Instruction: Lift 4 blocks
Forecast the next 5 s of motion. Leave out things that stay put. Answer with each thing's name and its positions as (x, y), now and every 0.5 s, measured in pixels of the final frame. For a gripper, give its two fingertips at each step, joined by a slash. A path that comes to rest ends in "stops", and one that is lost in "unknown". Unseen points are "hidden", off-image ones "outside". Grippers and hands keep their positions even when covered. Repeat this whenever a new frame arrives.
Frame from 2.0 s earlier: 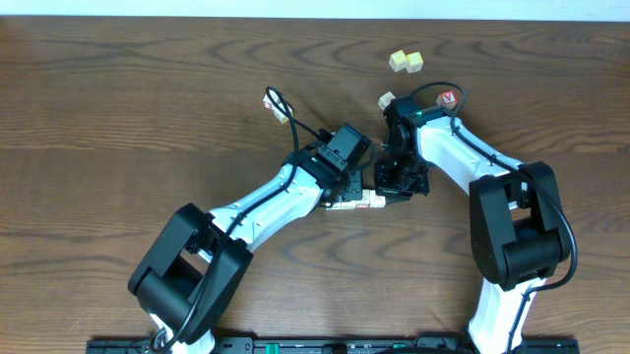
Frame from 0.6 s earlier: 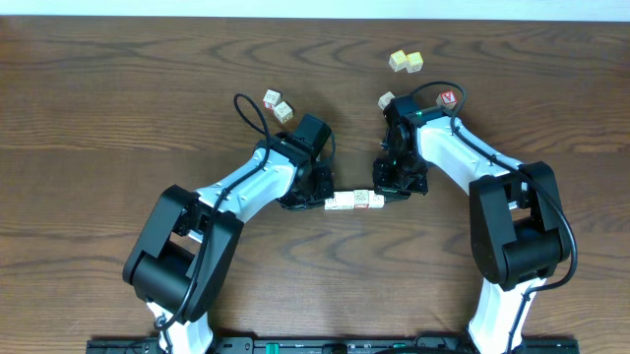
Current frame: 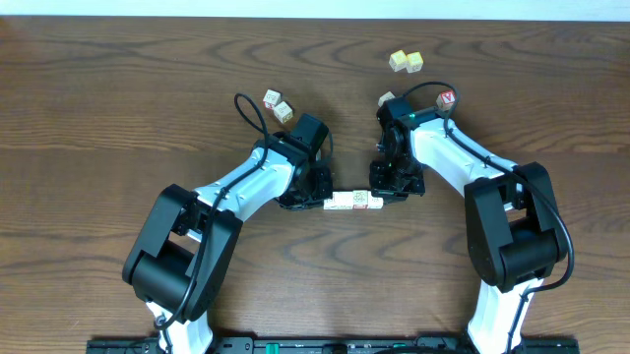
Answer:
white alphabet block: (331, 201) (331, 202) (331, 202) (331, 199) (331, 199) (330, 197) (330, 195) (330, 193) (330, 190) (331, 187) (331, 184)
white alphabet block: (345, 201) (345, 201) (345, 202) (346, 199) (346, 199) (346, 196) (346, 195) (345, 193) (345, 189) (345, 186) (346, 183)
white block with red side: (360, 200) (360, 200) (360, 200) (362, 198) (362, 197) (361, 195) (361, 194) (361, 191) (362, 188) (362, 184) (363, 182)
white alphabet block: (375, 200) (375, 200) (375, 199) (377, 197) (377, 197) (377, 195) (377, 194) (377, 191) (378, 188) (379, 184) (380, 182)
robot's left gripper: (325, 201)/(327, 201) (326, 202)/(327, 202) (326, 203)/(327, 203) (326, 203)/(328, 203) (326, 200)/(328, 200) (326, 199)/(328, 198) (325, 195)/(326, 195) (325, 194)/(326, 194) (324, 187)/(325, 187) stops
robot's right gripper: (383, 201)/(383, 201) (382, 200)/(382, 200) (382, 199)/(382, 199) (383, 197)/(383, 197) (383, 198)/(383, 198) (383, 197)/(383, 197) (382, 196)/(382, 196) (383, 189)/(383, 189) (383, 187)/(383, 187) (385, 182)/(385, 182) (385, 182)/(385, 182)

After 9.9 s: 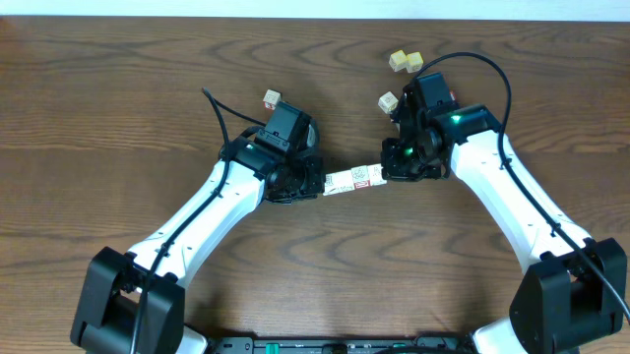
white alphabet block: (330, 185) (327, 192) (330, 200) (335, 207) stops
white alphabet block: (345, 181) (343, 190) (346, 198) (350, 205) (351, 209) stops
white block with red side: (360, 177) (358, 187) (361, 195) (365, 203) (367, 207) stops
white alphabet block: (377, 175) (374, 185) (376, 194) (379, 202) (382, 207) stops
robot's left gripper: (323, 186)/(325, 186) (323, 193)/(324, 193) (324, 199)/(325, 199) (331, 212)/(332, 211) (331, 214)/(333, 214) (299, 203)/(300, 203) (223, 165)/(252, 154) (209, 167)/(244, 152) stops
robot's right gripper: (384, 173)/(384, 173) (381, 183)/(381, 183) (381, 197)/(381, 197) (386, 202)/(386, 202) (389, 206)/(389, 206) (422, 208)/(422, 208) (444, 219)/(474, 226) (457, 237)/(515, 260) (460, 240)/(518, 263) (475, 190)/(531, 209) (459, 199)/(510, 201)

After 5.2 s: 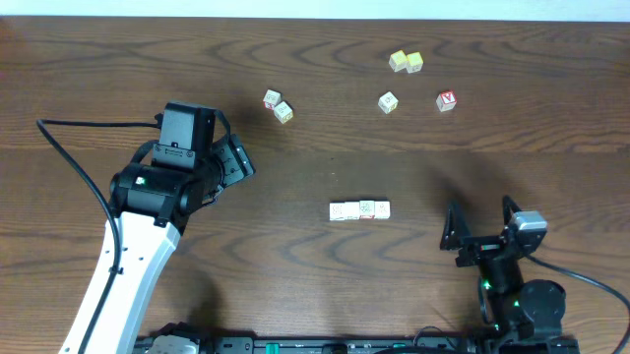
robot's left gripper: (209, 167)/(244, 152) (209, 167)/(244, 152) (209, 167)/(244, 152) (209, 167)/(244, 152) (209, 167)/(244, 152) (195, 171)/(236, 153) (168, 175)/(213, 162) (165, 197)/(211, 196) (159, 193)/(206, 194) stops
robot's right gripper: (449, 201)/(499, 197) (433, 205)/(484, 193) (429, 210)/(479, 197) stops

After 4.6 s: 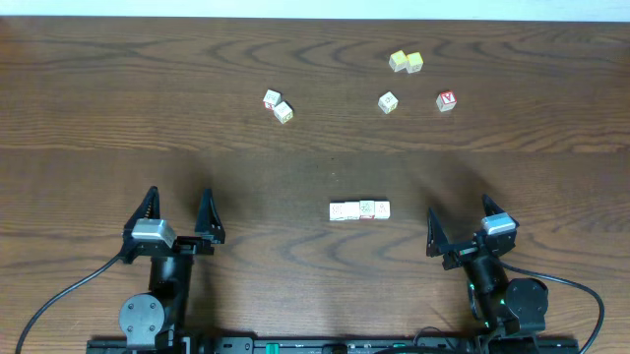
robot's left gripper: (157, 188)/(205, 190) (161, 194)/(207, 193) (163, 201)/(208, 198) stops
robot's right gripper: (429, 210)/(479, 197) (429, 210)/(479, 197) (429, 210)/(479, 197) (429, 210)/(479, 197) (429, 210)/(479, 197) (430, 209)/(480, 197) (440, 205)/(492, 199) stops

